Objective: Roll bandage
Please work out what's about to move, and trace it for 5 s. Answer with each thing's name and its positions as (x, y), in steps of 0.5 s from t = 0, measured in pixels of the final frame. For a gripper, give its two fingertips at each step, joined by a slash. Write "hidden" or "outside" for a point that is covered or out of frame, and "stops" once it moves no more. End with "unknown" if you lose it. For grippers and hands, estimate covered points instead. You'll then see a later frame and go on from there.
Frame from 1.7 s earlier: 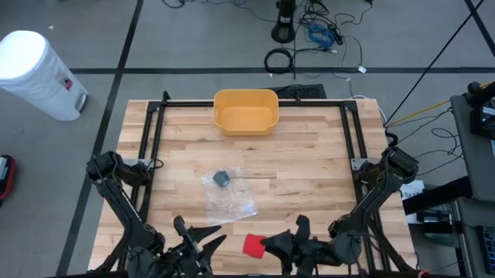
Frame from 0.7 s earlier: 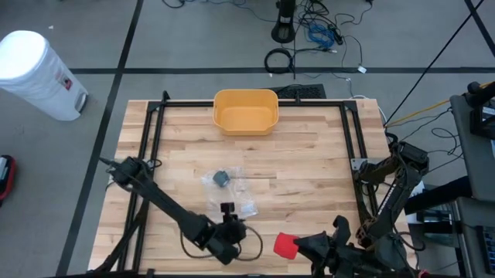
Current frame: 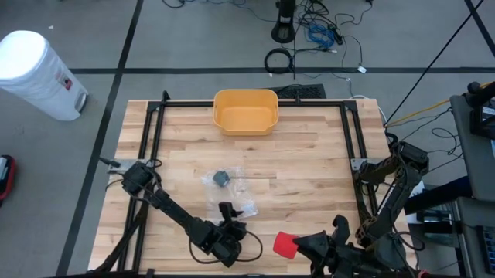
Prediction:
red bandage roll: (286, 245) (286, 245) (286, 245) (285, 245) (285, 245) (285, 245) (285, 245) (285, 245) (281, 242) (276, 239) (269, 230)
clear plastic bag: (229, 195) (228, 194) (227, 192) (225, 188) (221, 180) (220, 178) (219, 176) (217, 171) (224, 178) (231, 185) (235, 186)
dark gray bandage roll: (221, 178) (220, 177) (219, 175) (218, 171) (214, 164) (213, 161) (212, 159) (210, 154) (219, 167) (229, 180) (233, 182)
robot's left gripper: (243, 211)/(245, 222) (241, 205)/(243, 216) (238, 202)/(241, 212) (234, 201)/(236, 210) (231, 197)/(232, 201) (230, 196)/(230, 199) (227, 191)/(228, 196) (225, 189)/(225, 189) (231, 195)/(231, 195) (233, 192)/(233, 192) (235, 191)/(235, 191)
robot's right gripper: (293, 244)/(294, 241) (293, 244)/(294, 241) (293, 244)/(294, 241) (293, 244)/(294, 241) (293, 244)/(294, 241) (293, 244)/(294, 241) (293, 244)/(294, 241) (293, 244)/(294, 241) (293, 244)/(294, 241) (292, 247)/(293, 245) (270, 217)/(271, 215)

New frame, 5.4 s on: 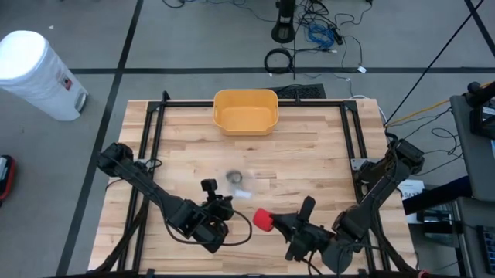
red bandage roll: (264, 219) (271, 222) (278, 226) (285, 233) stops
clear plastic bag: (236, 184) (233, 181) (231, 182) (230, 188) (230, 188) (230, 188) (231, 183) (231, 178) (231, 174) (231, 170) (231, 166)
dark gray bandage roll: (234, 178) (231, 170) (229, 168) (226, 172) (226, 172) (226, 172) (226, 168) (225, 164) (225, 160) (224, 156) (223, 153)
robot's left gripper: (232, 195)/(232, 195) (232, 192)/(232, 193) (228, 202)/(230, 209) (227, 211)/(226, 217) (228, 208)/(227, 214) (230, 203)/(229, 213) (232, 196)/(231, 205) (231, 193)/(230, 202) (231, 187)/(231, 196) (231, 182)/(231, 190) (230, 180)/(230, 189)
robot's right gripper: (269, 218)/(270, 215) (272, 222)/(273, 219) (286, 225)/(287, 222) (291, 232)/(292, 230) stops

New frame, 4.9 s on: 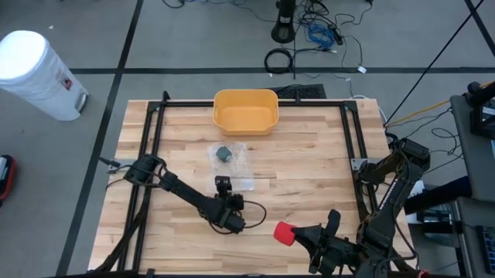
red bandage roll: (285, 233) (285, 233) (285, 233) (285, 233) (285, 233) (285, 233) (285, 235) (280, 238) (260, 206) (251, 188) (249, 182)
clear plastic bag: (231, 167) (231, 163) (230, 160) (230, 159) (230, 159) (231, 158) (233, 159) (243, 165) (247, 170) stops
dark gray bandage roll: (224, 154) (223, 151) (223, 148) (223, 147) (223, 147) (223, 147) (226, 150) (240, 159) (245, 164) stops
robot's left gripper: (229, 182)/(229, 191) (231, 178)/(231, 186) (230, 175)/(231, 183) (230, 172)/(231, 178) (231, 170)/(232, 176) (232, 172)/(232, 175) (234, 173)/(234, 173) (238, 171)/(238, 172) stops
robot's right gripper: (291, 232)/(292, 230) (291, 232)/(292, 230) (291, 232)/(292, 230) (291, 232)/(292, 230) (291, 232)/(292, 230) (291, 232)/(292, 230) (291, 232)/(292, 230) (287, 246)/(287, 244) (263, 212)/(263, 210) (255, 185)/(256, 183) (254, 180)/(255, 179)

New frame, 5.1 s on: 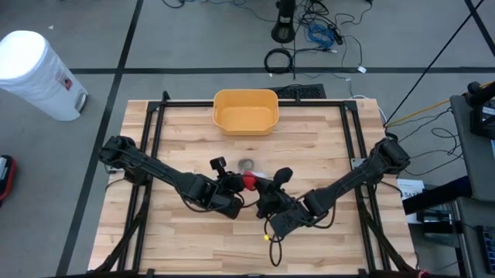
red bandage roll: (249, 181) (249, 182) (248, 187) (247, 195) (250, 197) (250, 189) (250, 184) (249, 185) (248, 187) (247, 190) (247, 193)
clear plastic bag: (247, 170) (242, 167) (236, 166) (237, 177) (246, 185) (245, 183) stops
dark gray bandage roll: (246, 165) (241, 163) (237, 165) (235, 177) (245, 184) hidden hidden hidden (244, 172) (244, 175) (242, 179)
robot's right gripper: (254, 179)/(255, 177) (255, 180)/(255, 178) (254, 183)/(254, 181) (251, 195)/(251, 193) (254, 197)/(255, 195) (256, 190)/(257, 188) (255, 181)/(256, 179) (255, 182)/(256, 181) (253, 185)/(254, 183) (253, 190)/(254, 188) (252, 192)/(252, 190)

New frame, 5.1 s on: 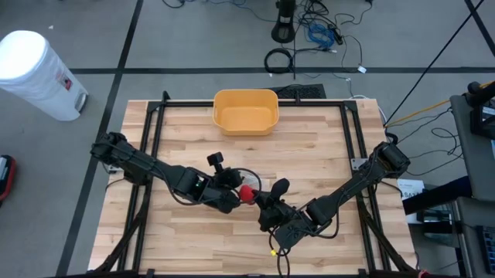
red bandage roll: (247, 194) (247, 188) (250, 185) (252, 182) (252, 180) (251, 179) (249, 177) (248, 176) stops
clear plastic bag: (245, 181) (253, 175) (249, 174) (246, 174) (246, 175) (247, 177) (246, 177) (242, 175) (239, 173) stops
dark gray bandage roll: (242, 180) (251, 170) hidden hidden hidden hidden hidden hidden hidden hidden hidden
robot's left gripper: (240, 171)/(240, 171) (242, 166)/(242, 166) (241, 164)/(241, 164) (237, 160)/(237, 160) (242, 170)/(242, 170) (239, 164)/(239, 164) (239, 165)/(239, 165) (240, 169)/(240, 169) (240, 167)/(240, 167) (240, 166)/(240, 166) (240, 163)/(240, 163)
robot's right gripper: (252, 192)/(252, 190) (253, 188)/(254, 186) (255, 183)/(256, 181) (258, 181)/(259, 180) (256, 174)/(258, 172) (258, 178)/(259, 176) (255, 178)/(257, 176) (253, 175)/(254, 173) stops

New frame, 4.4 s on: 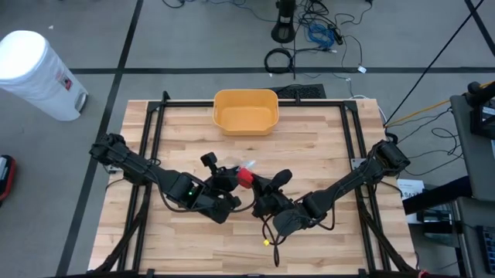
red bandage roll: (245, 178) (245, 178) (245, 178) (248, 180) (253, 191) (252, 192) (243, 192) (244, 185) (249, 182) (247, 187) (244, 194)
clear plastic bag: (237, 170) (239, 171) (241, 171) (241, 170) (244, 183) (235, 185) (235, 176) (241, 170) (241, 171) (239, 178) (237, 185)
dark gray bandage roll: hidden hidden hidden hidden (244, 185) hidden hidden hidden (239, 172) hidden hidden
robot's left gripper: (239, 166)/(239, 166) (240, 163)/(240, 163) (240, 162)/(240, 162) (234, 155)/(234, 155) (235, 166)/(235, 166) (233, 180)/(233, 180) (237, 178)/(237, 178) (238, 156)/(238, 156) (232, 153)/(232, 153) (233, 177)/(233, 177) (236, 182)/(236, 182)
robot's right gripper: (251, 176)/(252, 174) (250, 178)/(251, 176) (252, 176)/(253, 174) (254, 178)/(256, 177) (259, 188)/(260, 186) (260, 189)/(261, 187) (248, 189)/(249, 187) (250, 183)/(251, 181) (254, 175)/(255, 174) (257, 189)/(258, 187) (249, 191)/(249, 189)

